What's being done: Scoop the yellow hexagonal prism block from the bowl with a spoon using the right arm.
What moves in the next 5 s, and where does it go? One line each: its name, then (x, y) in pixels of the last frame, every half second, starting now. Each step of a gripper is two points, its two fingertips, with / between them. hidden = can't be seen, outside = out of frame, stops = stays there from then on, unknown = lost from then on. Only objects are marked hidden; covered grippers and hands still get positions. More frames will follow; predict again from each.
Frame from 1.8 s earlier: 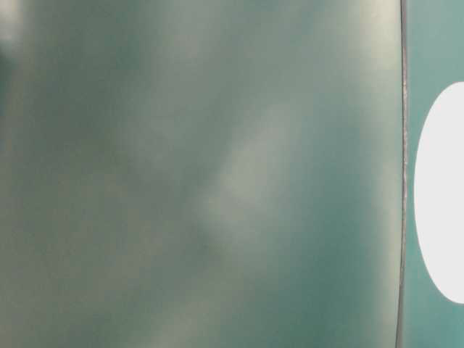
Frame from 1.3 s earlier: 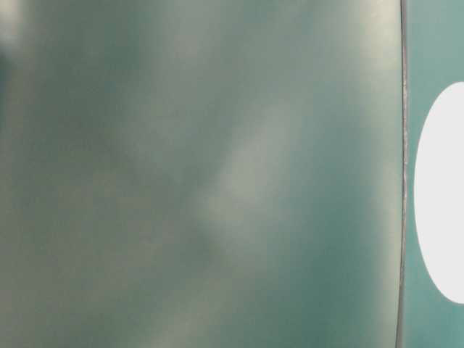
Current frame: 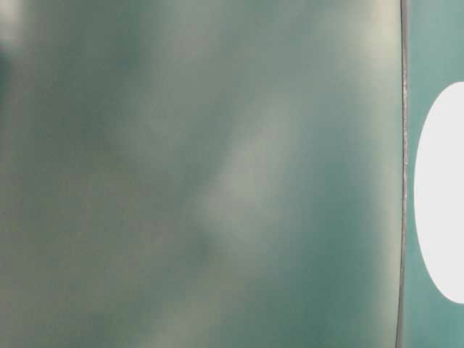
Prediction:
red plastic spoon: hidden hidden hidden hidden hidden hidden hidden hidden hidden (456, 40) (437, 60)

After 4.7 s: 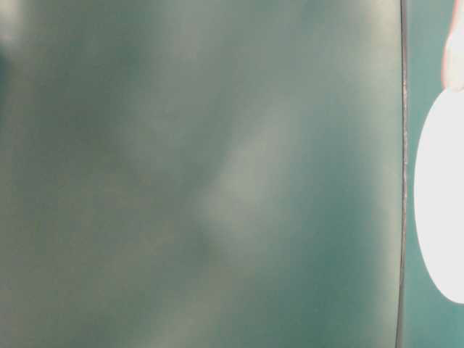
red plastic spoon: (456, 40) (424, 73) (391, 106) (388, 122) (403, 126) (390, 128) (391, 89) hidden hidden hidden hidden
robot's right gripper: outside (366, 15)/(364, 33) (344, 73)/(349, 75) (386, 91)/(382, 83) (386, 102)/(380, 92) (394, 110)/(386, 100) (342, 78)/(343, 78) outside outside outside outside

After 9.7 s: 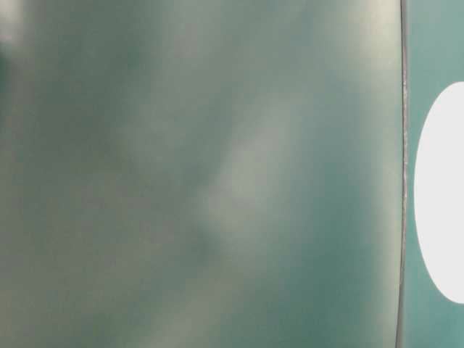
red plastic spoon: hidden hidden hidden hidden hidden hidden (405, 62) (377, 88) (406, 109) (424, 121) (442, 110)
robot's right gripper: outside outside outside outside outside outside (391, 11)/(376, 37) (356, 62)/(350, 73) (395, 100)/(389, 99) (413, 110)/(406, 107) (447, 97)/(436, 93)

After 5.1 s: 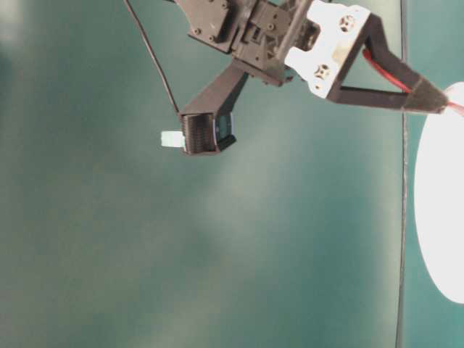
red plastic spoon: (447, 107) (443, 130) (439, 153) (437, 167) (434, 173) (420, 174) (400, 155) (358, 111) (368, 106) (382, 113) (400, 113)
robot's right gripper: (454, 97)/(442, 93) (462, 127)/(449, 120) (445, 161)/(434, 151) (430, 180)/(421, 168) (427, 186)/(418, 173) (408, 177)/(400, 165) (373, 160)/(371, 151) (330, 99)/(338, 91) (350, 88)/(354, 77) (352, 104)/(352, 90) (392, 105)/(387, 91)

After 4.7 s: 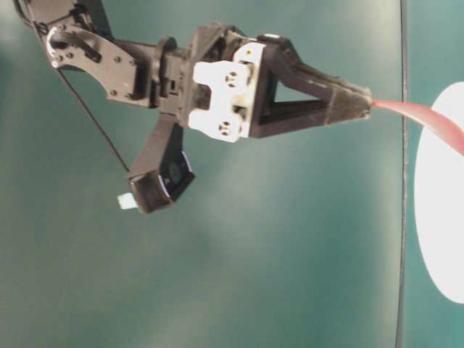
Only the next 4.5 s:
red plastic spoon: (392, 112) (406, 113) (422, 113) (433, 135) (441, 156) (448, 163) (456, 155) (459, 136) (461, 109) (461, 110)
robot's right gripper: (366, 104)/(365, 90) (397, 111)/(391, 96) (413, 115)/(406, 99) (436, 139)/(426, 121) (434, 169)/(425, 149) (445, 189)/(434, 169) (459, 183)/(448, 163) (450, 178)/(444, 167) (399, 165)/(396, 155) (366, 150)/(364, 143)

